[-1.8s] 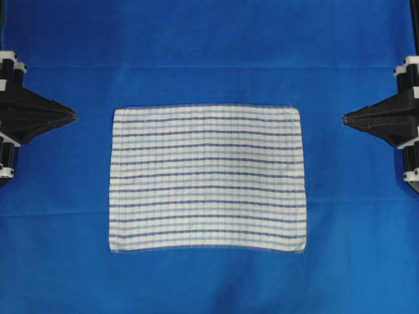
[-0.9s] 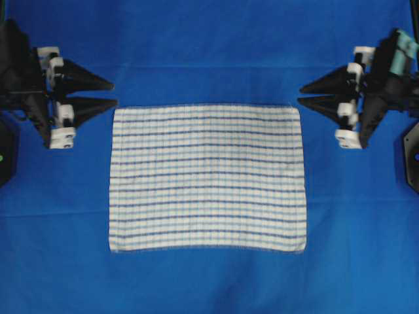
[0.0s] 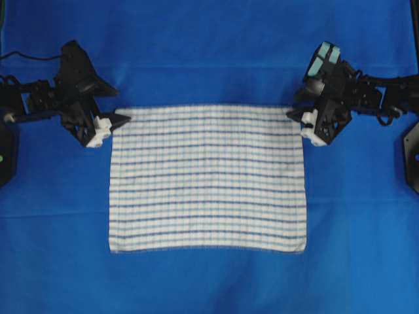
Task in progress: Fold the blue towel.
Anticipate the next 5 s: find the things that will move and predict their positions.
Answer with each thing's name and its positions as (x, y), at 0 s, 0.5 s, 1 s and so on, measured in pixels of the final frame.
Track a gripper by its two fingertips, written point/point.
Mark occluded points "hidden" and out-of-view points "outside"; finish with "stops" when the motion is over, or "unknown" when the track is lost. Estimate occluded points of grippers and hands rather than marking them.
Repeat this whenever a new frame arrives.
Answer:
blue-striped white towel: (208, 178) (208, 177) (208, 176) (207, 181) (207, 188) (207, 196) (206, 199) (206, 202) stops
robot's left gripper: (117, 92)/(130, 122) (126, 113)/(127, 116) (125, 109)/(126, 112) (125, 90)/(126, 93) (123, 116)/(123, 120) (115, 170)/(115, 174) (109, 209)/(109, 212) (112, 211)/(111, 215) (115, 194)/(106, 236) (121, 156)/(119, 196) (121, 150)/(122, 187)
robot's right gripper: (287, 122)/(300, 93) (288, 113)/(293, 101) (285, 109)/(290, 97) (289, 101)/(294, 89) (287, 121)/(291, 109) (293, 179)/(294, 165) (300, 208)/(299, 193) (300, 215)/(299, 200) (302, 237)/(300, 197) (294, 189)/(299, 154) (294, 184)/(301, 151)

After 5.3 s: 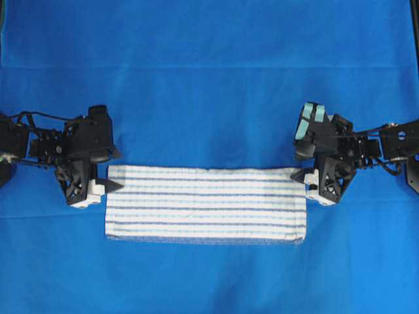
blue-striped white towel: (206, 205) (206, 205) (206, 189) (206, 163) (218, 142) (234, 130) (250, 132) (265, 134) (256, 144) (239, 144) (233, 145)
robot's left gripper: (120, 154)/(121, 188) (119, 170)/(119, 174) (120, 168)/(120, 173) (114, 162)/(113, 167) (132, 182)/(131, 188) (191, 228)/(190, 233) (243, 238)/(242, 244) (279, 236)/(279, 241) (252, 231)/(252, 236) (216, 229)/(215, 234) (216, 215)/(216, 247)
robot's right gripper: (293, 186)/(300, 154) (295, 179)/(298, 167) (294, 176)/(296, 163) (305, 162)/(307, 148) (296, 112)/(301, 99) (265, 52)/(272, 41) (224, 31)/(231, 19) (261, 36)/(268, 25) (245, 41)/(252, 30) (224, 44)/(231, 33) (223, 47)/(229, 34)

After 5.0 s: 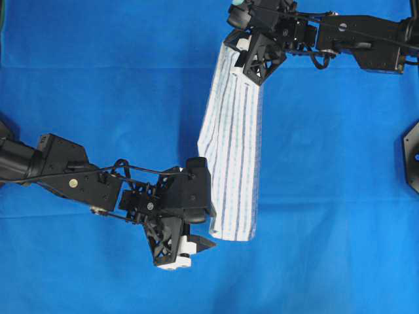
blue-striped white towel: (232, 145) (229, 145) (225, 145) (223, 145) (223, 145) (223, 145) (223, 145) (223, 142) (221, 134) (220, 125) (219, 123)
robot's left gripper: (216, 215)/(216, 247) (196, 186)/(191, 222) (162, 108)/(161, 147) (125, 94)/(125, 133) (131, 90)/(132, 132) (172, 37)/(187, 78) (196, 31)/(213, 65) (200, 39)/(215, 67) (210, 60)/(212, 64) (201, 33)/(203, 37) (202, 33)/(204, 37)
robot's right gripper: (223, 47)/(229, 34) (229, 52)/(243, 19) (267, 88)/(276, 50) (285, 121)/(289, 80) (282, 123)/(286, 79) (263, 75)/(279, 38) (255, 73)/(273, 43) (256, 72)/(271, 48) (257, 69)/(263, 58) (252, 44)/(259, 34) (251, 43)/(258, 32)

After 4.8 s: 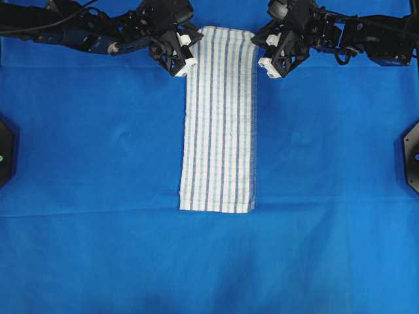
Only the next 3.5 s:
blue-striped white towel: (219, 120) (219, 128) (219, 148) (219, 160) (219, 162) stops
robot's left gripper: (202, 32)/(204, 36) (197, 43)/(199, 48) (198, 98)/(199, 103) (193, 161)/(193, 166) (190, 189)/(189, 194) (190, 185)/(188, 199) (186, 175)/(181, 203) (142, 150)/(135, 186)
robot's right gripper: (252, 44)/(259, 33) (249, 58)/(255, 46) (251, 120)/(254, 106) (254, 168)/(255, 153) (256, 194)/(257, 179) (253, 199)/(253, 183) (246, 213)/(246, 173) (284, 192)/(281, 149)

